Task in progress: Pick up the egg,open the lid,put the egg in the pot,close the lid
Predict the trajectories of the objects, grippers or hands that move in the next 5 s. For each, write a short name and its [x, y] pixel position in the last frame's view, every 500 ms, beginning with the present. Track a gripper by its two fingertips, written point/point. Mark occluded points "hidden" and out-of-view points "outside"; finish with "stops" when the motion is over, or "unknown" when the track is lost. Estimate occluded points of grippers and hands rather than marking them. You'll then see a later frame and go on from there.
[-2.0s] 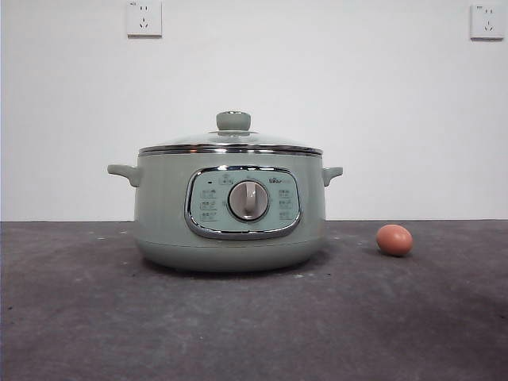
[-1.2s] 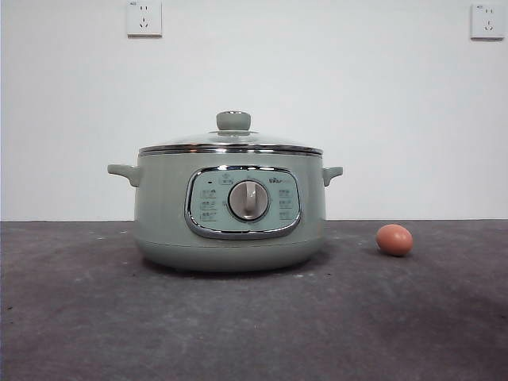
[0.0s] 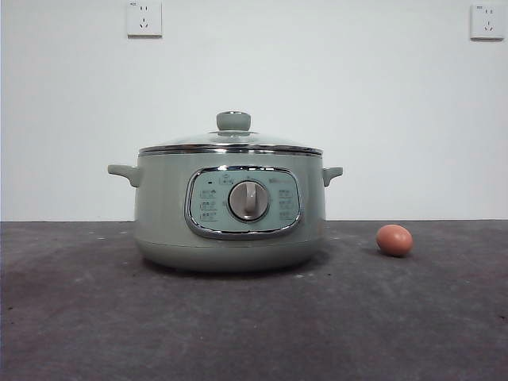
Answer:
glass pot lid with knob: [231, 140] [231, 140] [231, 140] [231, 140] [231, 140] [231, 140] [231, 140] [231, 140] [231, 128] [159, 18] hidden
left gripper: outside outside outside outside [191, 56]/[233, 24] [212, 117]/[254, 104] [217, 129]/[254, 119] [219, 130]/[250, 125] [218, 112]/[249, 109] outside outside
right gripper: outside outside outside outside outside outside outside outside outside [429, 60]/[493, 90] [383, 159]/[442, 175]

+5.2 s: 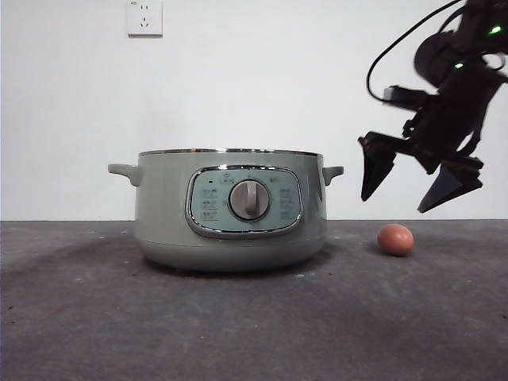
brown egg: [395, 240] [395, 240] [397, 228] [375, 141] [272, 112] hidden hidden hidden hidden hidden hidden
glass pot lid with knob: hidden hidden hidden hidden hidden hidden hidden hidden hidden [171, 23] [215, 86]
right gripper: [364, 201]/[420, 212] [370, 229]/[423, 235] [380, 231]/[414, 230] [360, 144]/[393, 143] [256, 111]/[287, 113] [213, 167]/[248, 169] [210, 206]/[252, 210] [226, 104]/[272, 114] [287, 25]/[325, 37] outside outside

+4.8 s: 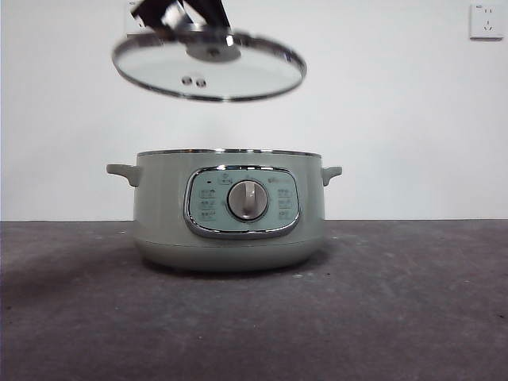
glass pot lid with knob: [210, 64] [224, 123] [226, 131] [232, 137] stops
left gripper: [195, 40]/[229, 34] [213, 103]/[244, 102] [215, 112]/[246, 111] [220, 127]/[249, 122] [220, 129]/[249, 124] [219, 129]/[248, 124] [217, 129]/[245, 126] [212, 123]/[243, 117] [201, 107]/[238, 92] [178, 58]/[217, 33] outside

